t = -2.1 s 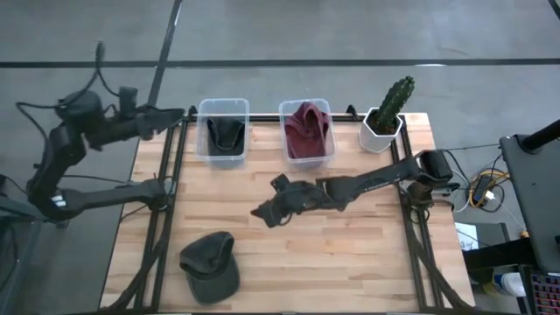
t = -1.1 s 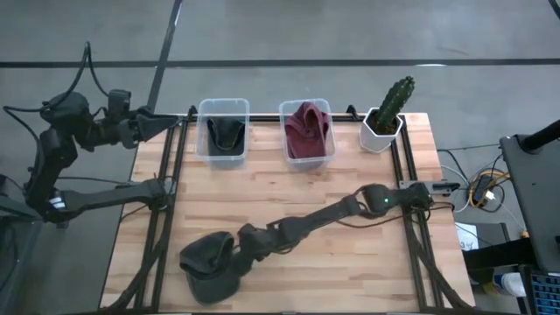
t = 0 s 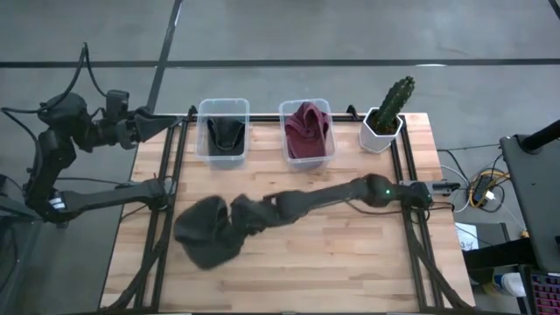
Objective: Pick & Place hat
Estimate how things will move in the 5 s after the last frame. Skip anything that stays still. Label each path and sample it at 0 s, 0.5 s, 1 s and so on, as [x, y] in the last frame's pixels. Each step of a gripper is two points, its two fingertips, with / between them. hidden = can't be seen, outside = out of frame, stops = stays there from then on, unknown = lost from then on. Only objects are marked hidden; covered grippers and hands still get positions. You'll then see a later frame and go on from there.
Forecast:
black cap: [208, 232] [227, 144] [227, 106] [223, 94] [221, 90] [219, 91] [215, 105] [219, 126] [224, 132] stops
robot's left gripper: [192, 117]/[192, 118] [185, 112]/[185, 114] [193, 115]/[195, 116] [203, 115]/[206, 117] [206, 114]/[206, 114] [199, 104]/[199, 104] [192, 119]/[192, 119] [199, 138]/[199, 138] [208, 145]/[210, 145] [210, 140]/[216, 139] [217, 130]/[217, 130]
robot's right gripper: [232, 232]/[232, 232] [254, 159]/[254, 159] [251, 126]/[251, 126] [248, 113]/[248, 113] [246, 114]/[248, 113] [242, 142]/[252, 133] [247, 156]/[257, 141] [250, 158]/[259, 142] [254, 158]/[262, 143] [260, 161]/[266, 149] [258, 176]/[258, 176]

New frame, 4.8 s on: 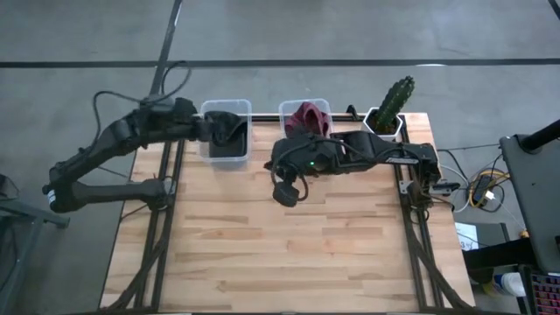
robot's left gripper: [219, 126]/[219, 126] [214, 139]/[214, 139] [220, 157]/[220, 157] [222, 170]/[222, 170] [220, 187]/[220, 187] stops
robot's right gripper: [266, 166]/[266, 166] [264, 179]/[264, 179] [309, 166]/[309, 166] [332, 186]/[332, 186] [340, 194]/[340, 194] [345, 196]/[345, 196] stops

